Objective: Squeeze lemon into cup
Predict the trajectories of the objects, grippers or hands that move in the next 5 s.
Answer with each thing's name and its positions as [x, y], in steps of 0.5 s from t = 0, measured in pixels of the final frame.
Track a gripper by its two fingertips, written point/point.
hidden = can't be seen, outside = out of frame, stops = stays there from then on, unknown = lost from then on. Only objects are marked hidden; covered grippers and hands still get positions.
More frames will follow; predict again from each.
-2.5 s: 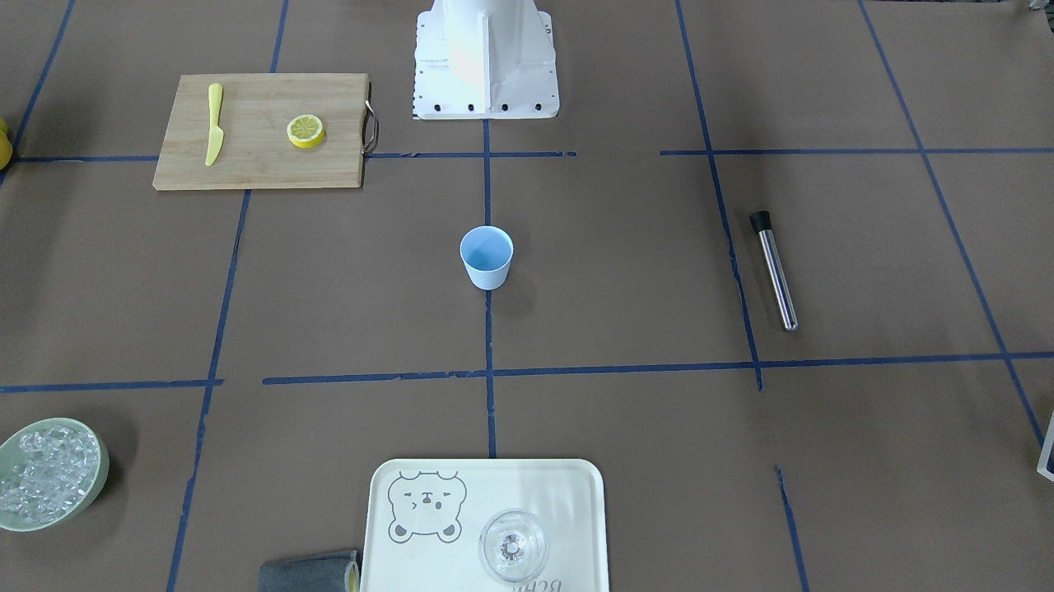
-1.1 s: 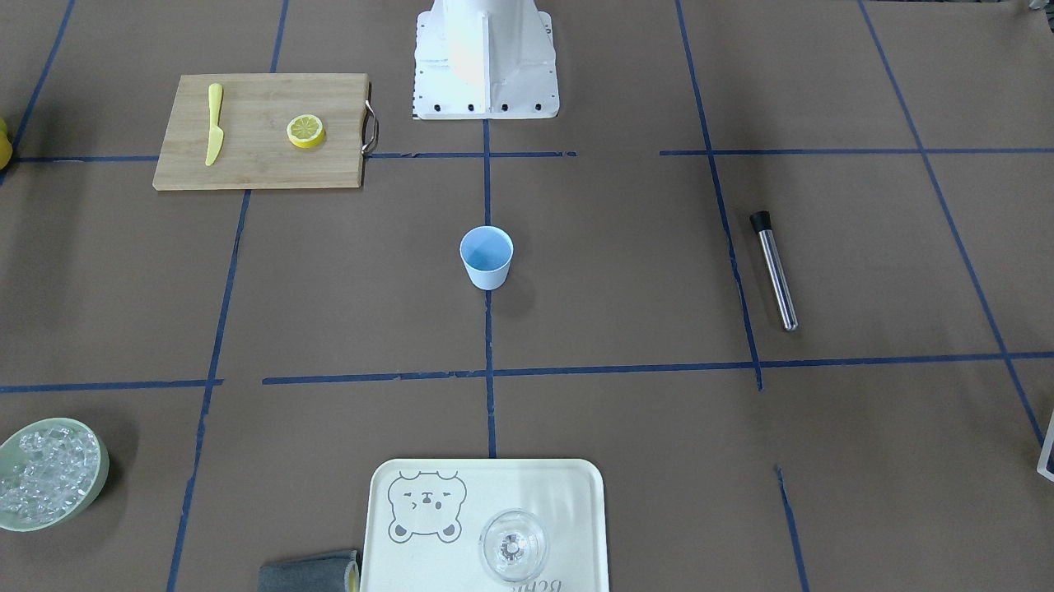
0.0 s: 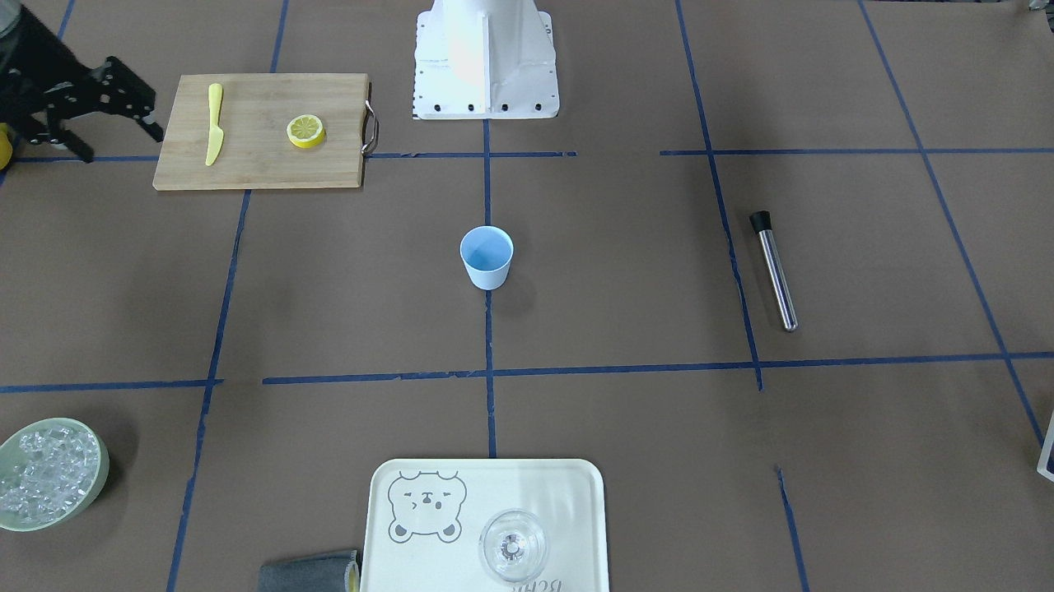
lemon slice: [305, 130] [305, 130] [305, 130] [305, 130] [305, 130] [305, 130] [305, 130] [306, 128] [313, 120] [337, 112] [393, 144]
robot's right gripper: [158, 136]/[92, 154] [281, 126]/[221, 132] [326, 135]/[271, 138] [337, 136]/[284, 138] [337, 135]/[285, 137] [334, 137]/[284, 138] [332, 138]/[284, 138] [326, 140]/[291, 140] [336, 125]/[300, 127] [362, 116]/[325, 117] [410, 142]/[383, 140]

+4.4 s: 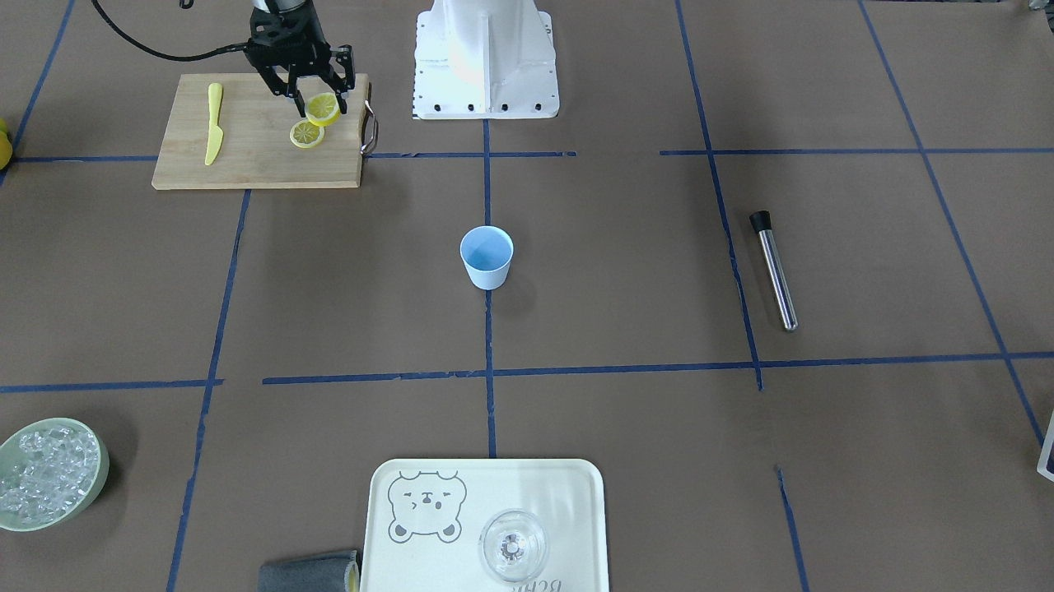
lemon slice: [323, 109] [382, 136] [433, 175] [449, 197] [465, 219] [478, 238] [481, 246] [485, 254] stops
robot's right gripper: [352, 115]/[316, 118] [399, 134]/[373, 133] [449, 180]/[421, 178] [479, 221]/[450, 218] [488, 244]/[459, 241] [493, 244]/[464, 241] [492, 243]/[467, 241] [511, 237]/[449, 233] [498, 243]/[434, 239] [385, 254]/[314, 262] [120, 268]/[29, 288]

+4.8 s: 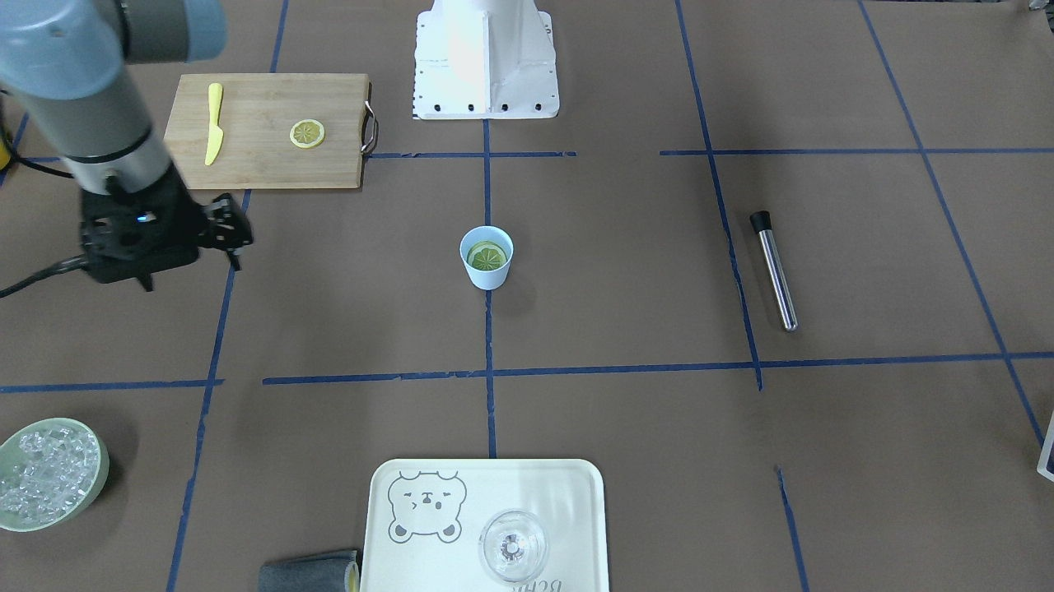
robot's left gripper: outside outside outside outside/[1047, 193] [1031, 239]/[969, 220] [901, 255]/[846, 241] [833, 266]/[776, 248] [832, 301]/[768, 280] [811, 305]/[749, 292] [822, 301]/[767, 301] [817, 305]/[775, 309]
robot's right gripper: [232, 266]/[150, 283] outside outside outside outside outside outside outside stops

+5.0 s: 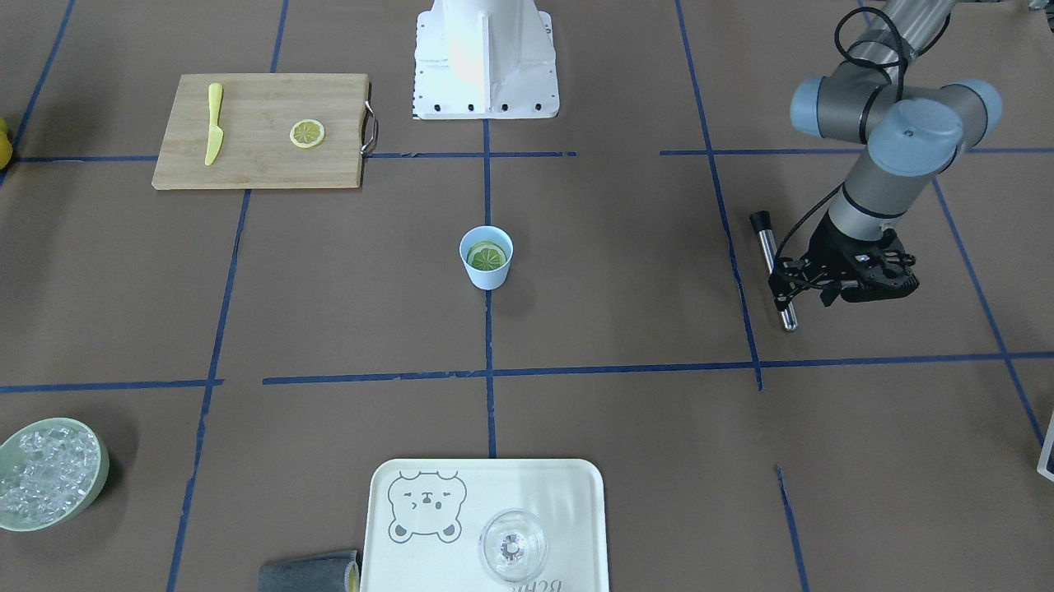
steel muddler with black tip: [774, 270] [774, 270] [774, 270] [774, 270] [769, 275] [731, 268] [657, 248] [583, 227] [530, 216] [514, 223] [498, 230]
robot's left gripper: [820, 305]/[777, 309] [793, 304]/[757, 307] [800, 301]/[766, 303] [791, 303]/[773, 304] [784, 300]/[767, 300] [756, 336]/[735, 331] [684, 326]/[662, 315] [589, 251]/[573, 232] [514, 205]/[501, 186] [489, 224]/[474, 207] [480, 224]/[466, 208]

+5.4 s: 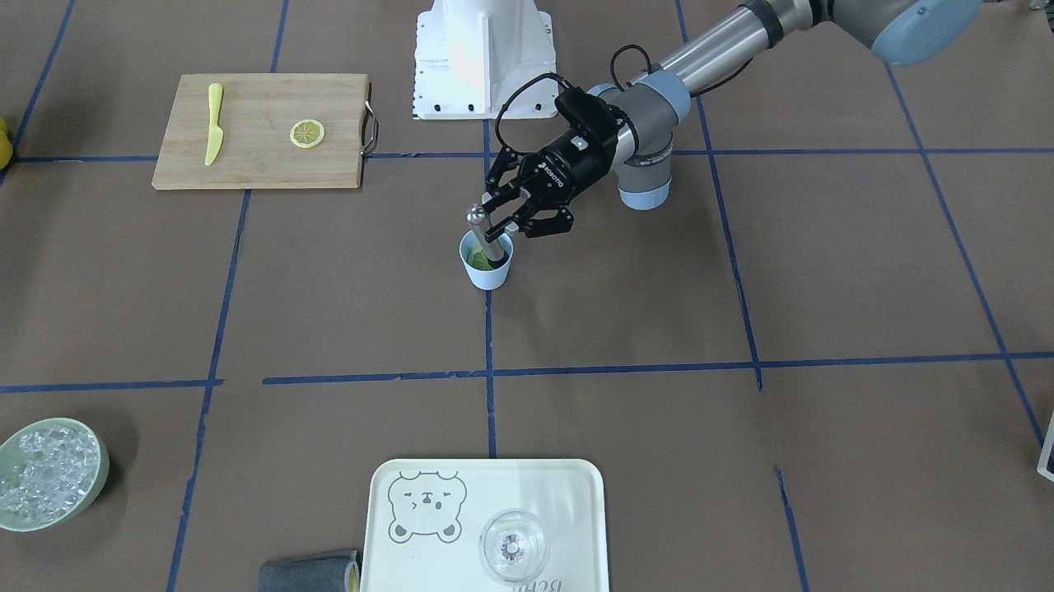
steel muddler with black tip: [486, 235] [480, 226] [474, 218] [495, 245] [529, 285] [635, 287] [740, 289] [792, 281] [825, 271] [818, 268] [812, 265]
robot's left gripper: [483, 237]/[469, 222] [481, 243]/[468, 229] [470, 214]/[456, 198] [462, 241]/[447, 227] [516, 300]/[499, 288] [645, 316]/[627, 308] [747, 316]/[727, 314] [811, 309]/[792, 309] [837, 302]/[817, 302] [824, 295]/[805, 294] [824, 299]/[806, 299]

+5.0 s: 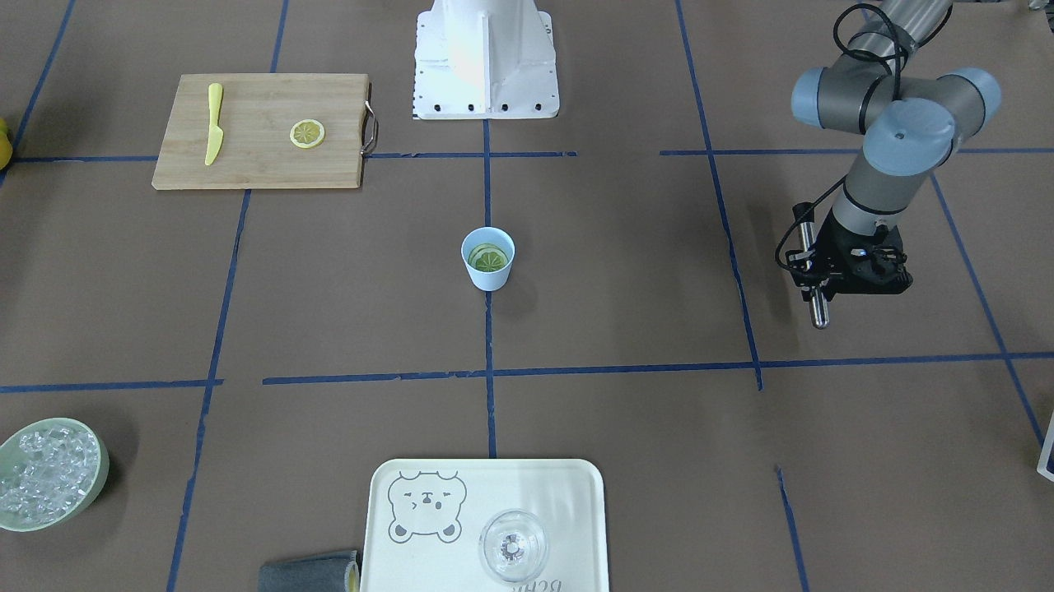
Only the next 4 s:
robot's left gripper: [824, 299]/[806, 299] [824, 303]/[806, 303] [820, 308]/[803, 308] [846, 304]/[791, 298] [985, 308]/[912, 292] outside outside stops

